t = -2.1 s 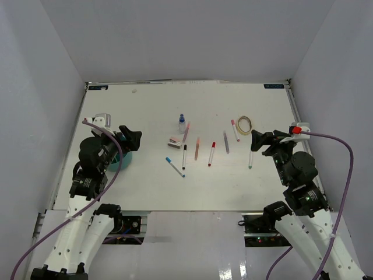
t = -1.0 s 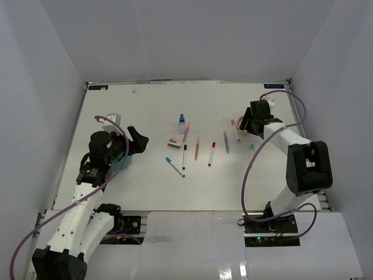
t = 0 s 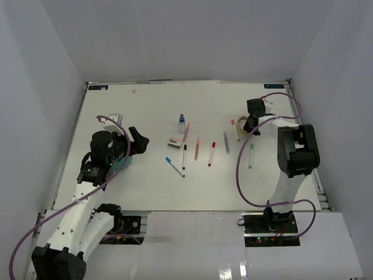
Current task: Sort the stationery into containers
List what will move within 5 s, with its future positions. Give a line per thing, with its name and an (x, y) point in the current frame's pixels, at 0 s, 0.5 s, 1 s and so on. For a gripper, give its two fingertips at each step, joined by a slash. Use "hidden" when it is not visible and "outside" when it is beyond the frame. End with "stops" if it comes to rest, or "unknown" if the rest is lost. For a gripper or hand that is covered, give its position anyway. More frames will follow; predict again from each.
beige tape roll: (244, 126) (231, 123) (204, 132) (195, 136) (194, 138) (187, 138) (148, 134) (108, 129) hidden hidden hidden
robot's left gripper: (131, 141)/(148, 139) (141, 132)/(156, 131) (168, 135)/(180, 131) (178, 130)/(189, 128) (185, 130)/(188, 130) (180, 130)/(183, 130) (144, 119)/(147, 119) (97, 122)/(101, 121) (93, 126)/(97, 126) (98, 132)/(102, 132) (99, 135)/(103, 135)
robot's right gripper: (249, 130)/(252, 132) (239, 125)/(240, 125) (208, 129)/(209, 129) (202, 132)/(203, 132) (199, 135)/(201, 133) (191, 139)/(207, 128) (196, 143)/(210, 132) (195, 154)/(208, 142) stops

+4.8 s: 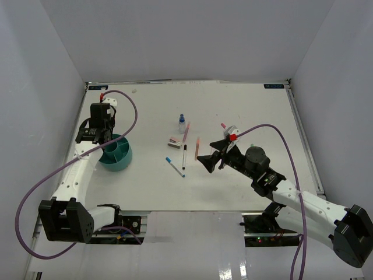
green-capped marker: (251, 156) (251, 156) (251, 156) hidden (251, 156) (251, 156) (245, 157) (217, 152) (200, 148) (196, 146) (186, 145)
robot's left gripper: (99, 132)/(102, 133) (96, 134)/(105, 135) (93, 128)/(112, 128) (118, 123)/(136, 120) (135, 135)/(151, 134) (133, 136)/(150, 136) (144, 139)/(159, 138) (176, 141)/(190, 141) (187, 142)/(200, 141) (198, 142)/(200, 142) (184, 137)/(186, 136)
robot's right gripper: (197, 156)/(209, 144) (197, 156)/(209, 144) (197, 156)/(210, 145) (217, 144)/(235, 141) (236, 146)/(254, 148) (245, 154)/(257, 157) (244, 155)/(246, 156) (208, 151)/(209, 150) (198, 148)/(200, 147) (197, 149)/(201, 146) (196, 152)/(209, 141)

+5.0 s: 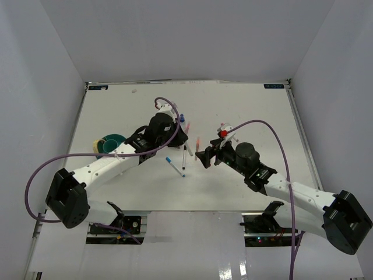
green-capped marker: (187, 145) (131, 129) hidden hidden hidden hidden hidden hidden hidden (110, 141) (110, 141)
pink-capped marker: (230, 132) (230, 132) (230, 132) (230, 132) hidden (230, 132) (230, 132) (230, 132) (235, 133) (208, 140) (190, 144)
robot's left gripper: (184, 137)/(186, 136) (128, 122)/(130, 121) (109, 124)/(111, 123) (104, 130)/(108, 128) (101, 131)/(115, 124) (118, 133)/(134, 129) (121, 132)/(138, 129) (122, 133)/(139, 129) (130, 135)/(145, 131) (162, 139)/(176, 137) (175, 142)/(189, 139)
robot's right gripper: (196, 152)/(210, 141) (202, 153)/(217, 144) (204, 155)/(219, 146) (205, 155)/(220, 146) (207, 156)/(224, 148) (225, 136)/(242, 133) (229, 134)/(242, 132) (229, 135)/(237, 134) (238, 136)/(240, 136) (205, 142)/(207, 141) (189, 148)/(191, 146)

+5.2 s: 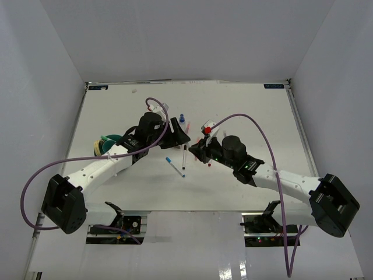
pink-capped marker: (187, 144) (186, 144) (171, 140) (130, 130) (111, 133) (109, 138) (108, 141) (108, 141) hidden hidden (108, 141)
red-capped marker: (212, 154) (212, 154) (212, 154) (212, 154) (212, 154) (212, 154) (212, 154) (212, 154) (213, 155) (214, 156) (198, 157)
robot's left gripper: (178, 142)/(190, 139) (186, 140)/(188, 139) (174, 137)/(176, 137) (124, 123)/(126, 123) (104, 123)/(106, 121) (102, 131)/(106, 128) (99, 133)/(112, 125) (112, 134)/(128, 126) (124, 133)/(140, 128) (150, 136)/(165, 133) (181, 145)/(195, 144)
robot's right gripper: (189, 148)/(190, 147) (187, 151)/(191, 147) (186, 153)/(199, 143) (196, 150)/(212, 144) (199, 152)/(215, 146) (201, 152)/(218, 147) (202, 153)/(220, 150) (206, 157)/(222, 156) (211, 155)/(216, 155) (213, 157)/(215, 156) (197, 158)/(199, 156)

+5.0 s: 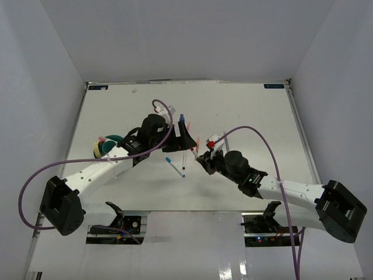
red-capped marker: (198, 157) (195, 154) (189, 150) (166, 139) (131, 129) (107, 133) (108, 137) (110, 140) (110, 140) hidden hidden
robot's left gripper: (181, 145)/(195, 144) (192, 148)/(200, 147) (197, 147)/(198, 146) (184, 140)/(186, 140) (123, 121)/(125, 120) (101, 127)/(103, 125) (101, 132)/(105, 129) (101, 135)/(116, 125) (111, 129)/(128, 123) (122, 134)/(139, 130) (130, 137)/(145, 133)
robot's right gripper: (197, 158)/(199, 156) (197, 158)/(198, 156) (197, 157)/(200, 154) (193, 160)/(207, 148) (194, 160)/(209, 149) (195, 160)/(209, 149) (194, 163)/(208, 151) (190, 164)/(205, 151) (172, 170)/(183, 157) (172, 174)/(180, 165) (176, 170)/(178, 168)

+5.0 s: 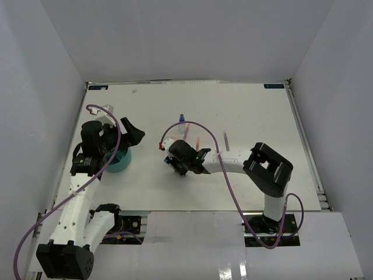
blue-capped marker: (175, 167) (178, 159) (183, 155) (184, 152) (183, 150) (136, 137) (110, 134) (110, 138) (110, 138) hidden hidden
robot's left gripper: (129, 136)/(144, 133) (147, 145)/(160, 140) (171, 150)/(183, 147) (184, 149)/(186, 148) (182, 146)/(183, 145) (127, 125)/(129, 125) (104, 128)/(106, 127) (98, 132)/(104, 128) (99, 132)/(114, 123) (122, 137)/(137, 131) (149, 145)/(163, 141)
robot's right gripper: (176, 169)/(177, 168) (180, 163)/(181, 161) (184, 158)/(185, 156) (186, 157)/(188, 155) (182, 161)/(195, 150) (184, 163)/(199, 150) (183, 164)/(197, 152) (179, 166)/(194, 154) (179, 166)/(194, 157) (180, 161)/(189, 158) (192, 162)/(194, 161)

